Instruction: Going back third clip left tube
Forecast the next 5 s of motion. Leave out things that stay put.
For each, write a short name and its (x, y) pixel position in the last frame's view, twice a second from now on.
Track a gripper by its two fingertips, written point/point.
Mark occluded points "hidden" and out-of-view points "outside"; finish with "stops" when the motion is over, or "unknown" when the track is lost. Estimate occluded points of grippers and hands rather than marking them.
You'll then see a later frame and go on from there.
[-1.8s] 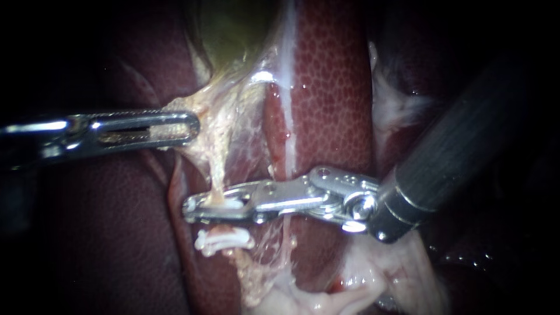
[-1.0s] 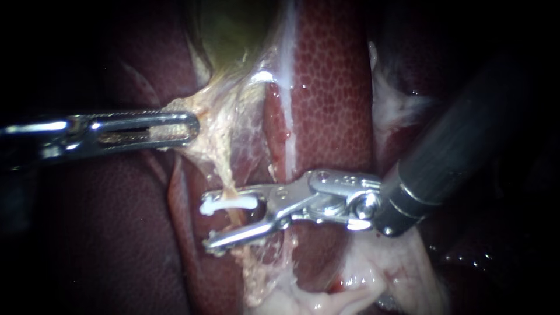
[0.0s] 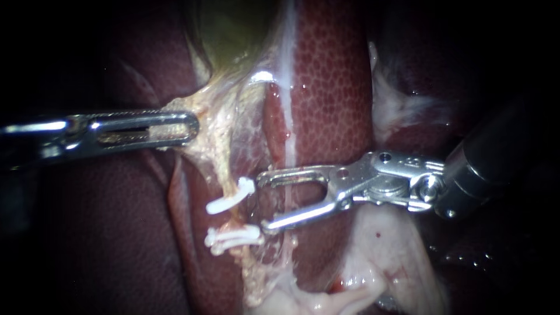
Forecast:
white plastic clip: (231, 197) (224, 194) (218, 191) (219, 192) (222, 193) (220, 192) (225, 195) (228, 197) (227, 197) (227, 196) (223, 199)
right gripper: (258, 179)/(262, 227) (246, 182)/(250, 231) (234, 186)/(238, 236) (233, 180)/(239, 230) (235, 175)/(240, 223) (233, 174)/(237, 220) (239, 170)/(240, 217) (243, 166)/(242, 214) (244, 168)/(243, 214) (244, 174)/(244, 219) (232, 180)/(232, 227)

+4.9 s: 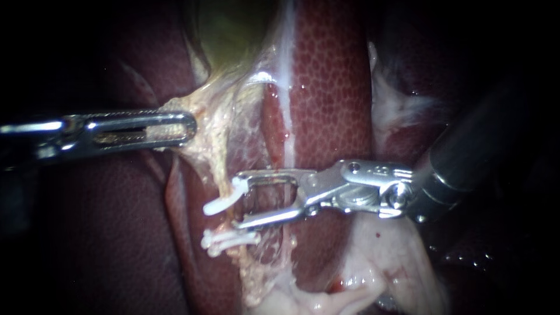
white plastic clip: (227, 198) (210, 205) (210, 208) (220, 208) (218, 207) (222, 203) (227, 198) (227, 198) (226, 200) stops
white plastic clip: (228, 235) (217, 239) (217, 240) (225, 240) (227, 238) (229, 235) (231, 233) stops
white plastic clip: (233, 243) (221, 247) (220, 248) (229, 248) (230, 246) (233, 243) (236, 241) stops
pale yellowish duct: (224, 189) (209, 191) (209, 192) (218, 192) (220, 191) (224, 190) stops
right gripper: (235, 179)/(236, 225) (220, 186)/(214, 236) (218, 185)/(211, 235) (207, 190)/(201, 242) (194, 196)/(191, 248) (207, 190)/(202, 241) (226, 182)/(217, 230) (231, 182)/(223, 230) (231, 184)/(227, 233) (232, 186)/(231, 235) (275, 179)/(284, 230)

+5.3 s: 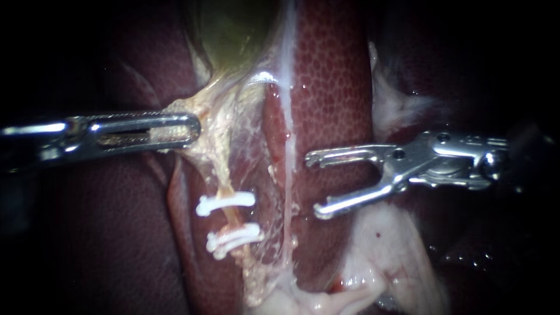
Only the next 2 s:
white plastic clip: (225, 202) (225, 202) (244, 199) (254, 197) (256, 195)
white plastic clip: (233, 233) (233, 233) (246, 232) (254, 230) (255, 230)
white plastic clip: (237, 242) (237, 242) (250, 241) (257, 240) (258, 239)
pale yellowish duct: (225, 190) (225, 190) (243, 188) (253, 187) (255, 186)
left gripper: (200, 126)/(197, 131) (202, 125)/(199, 130) (220, 129)/(216, 134) (257, 134)/(254, 139) (260, 132)/(256, 137)
right gripper: (306, 158)/(316, 213) (325, 148)/(335, 205) (328, 149)/(339, 206) (326, 149)/(336, 206) (324, 151)/(333, 207)

